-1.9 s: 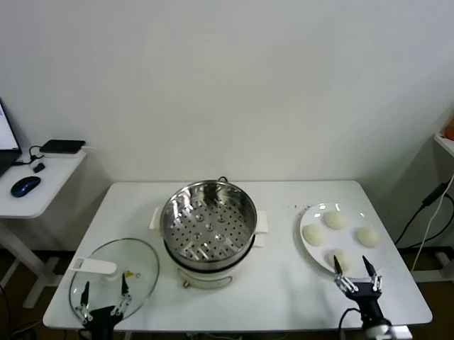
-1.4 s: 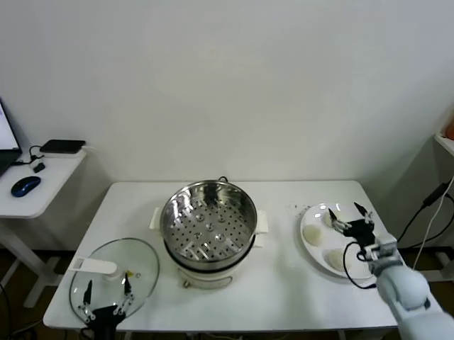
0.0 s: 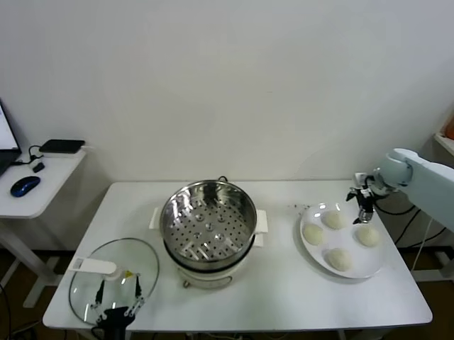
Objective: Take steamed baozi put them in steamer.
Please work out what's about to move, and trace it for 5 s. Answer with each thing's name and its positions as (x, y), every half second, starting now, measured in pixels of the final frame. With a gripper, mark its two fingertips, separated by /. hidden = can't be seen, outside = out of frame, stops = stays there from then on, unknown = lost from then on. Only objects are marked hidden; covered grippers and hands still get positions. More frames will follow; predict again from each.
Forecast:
white baozi: (335, 220) (334, 220) (334, 220) (333, 220) (316, 193) (272, 172) (234, 180) (223, 192) (213, 203) stops
robot's left gripper: (103, 277)/(137, 272) (103, 279)/(136, 275) (104, 280)/(137, 277) (103, 280)/(136, 276) (99, 280)/(133, 276) (96, 278)/(130, 274) stops
robot's right gripper: (346, 200)/(352, 222) (339, 205)/(346, 227) (337, 207)/(343, 227) (335, 205)/(340, 222) (310, 171)/(319, 189) (251, 157)/(267, 172) (212, 179)/(233, 189) (205, 194)/(225, 201) (200, 187)/(224, 198) (257, 166)/(276, 185) (314, 191)/(324, 214)

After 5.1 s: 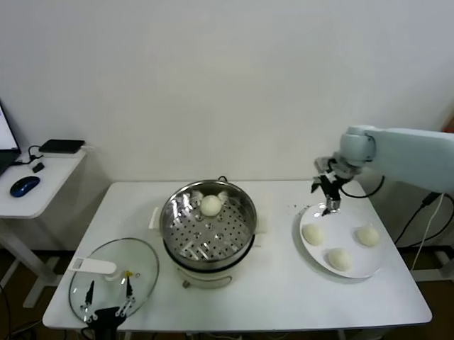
white baozi: (314, 234) (314, 234) (313, 230) (313, 224) (302, 210) (255, 193) (214, 202) (198, 217) (190, 224) stops
robot's right gripper: (319, 197)/(327, 221) (319, 215)/(325, 238) (315, 221)/(319, 243) (315, 220)/(319, 238) (301, 195)/(305, 215) (250, 177)/(254, 199) (208, 194)/(213, 216) (194, 206)/(198, 227) (189, 205)/(194, 230) (231, 187)/(238, 212) (310, 199)/(322, 223)

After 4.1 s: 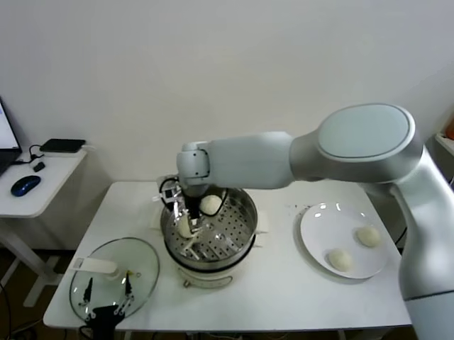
white baozi: (340, 259) (340, 259) (340, 259) (340, 259) (340, 259) (338, 258) (317, 230) (267, 211) (228, 223) (215, 234) (211, 238)
robot's right gripper: (191, 204)/(196, 230) (248, 185)/(256, 209) (321, 205)/(333, 230) (341, 234)/(351, 259) (339, 243)/(348, 268) (340, 248)/(346, 265) (321, 217)/(328, 234) (256, 195)/(271, 211) (214, 216)/(235, 223) (203, 236)/(224, 239) (202, 229)/(231, 235)

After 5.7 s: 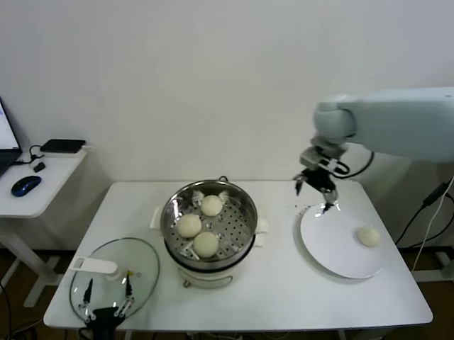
white baozi: (368, 237) (368, 237) (368, 237) (368, 237) (368, 234) (356, 214) (313, 189) (266, 192) (241, 210) (235, 219) (236, 221)
robot's right gripper: (304, 192)/(328, 212) (354, 205)/(371, 228) (368, 214)/(381, 237) (373, 221)/(383, 244) (373, 224)/(381, 241) (361, 204)/(368, 221) (319, 173)/(324, 191) (260, 176)/(263, 195) (240, 196)/(244, 215) (234, 210)/(237, 229) (243, 191)/(246, 217)

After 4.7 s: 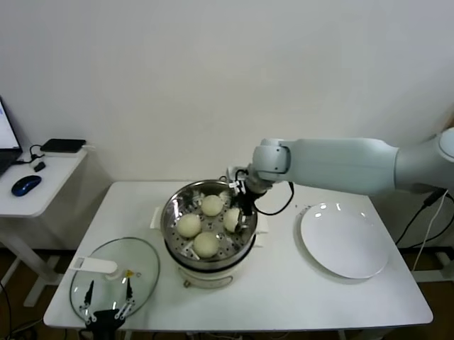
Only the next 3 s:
robot's left gripper: (93, 277)/(128, 274) (93, 276)/(129, 273) (97, 274)/(132, 271) stops
robot's right gripper: (234, 205)/(237, 229) (256, 184)/(257, 210) (264, 162)/(252, 186) (284, 157)/(262, 173) (321, 215)/(295, 221) (327, 246)/(300, 249) (327, 252)/(299, 253)

